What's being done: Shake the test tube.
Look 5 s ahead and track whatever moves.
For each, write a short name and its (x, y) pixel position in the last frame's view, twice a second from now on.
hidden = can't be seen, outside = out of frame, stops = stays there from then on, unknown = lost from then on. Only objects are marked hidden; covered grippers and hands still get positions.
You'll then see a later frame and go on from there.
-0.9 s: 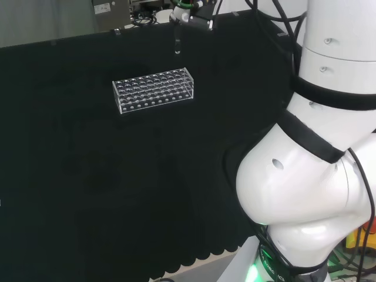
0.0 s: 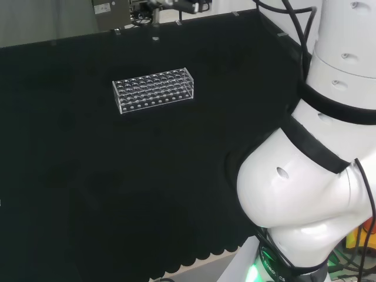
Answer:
clear test tube: (156, 22) (130, 21) (167, 22) (206, 25) (241, 27) (221, 25) (184, 24) (146, 24) (163, 25) (217, 28) (208, 26)
robot's hand: (159, 7) (133, 5) (165, 11) (207, 8) (246, 10) (229, 9) (163, 14) (127, 7) (161, 11) (219, 12) (229, 13)

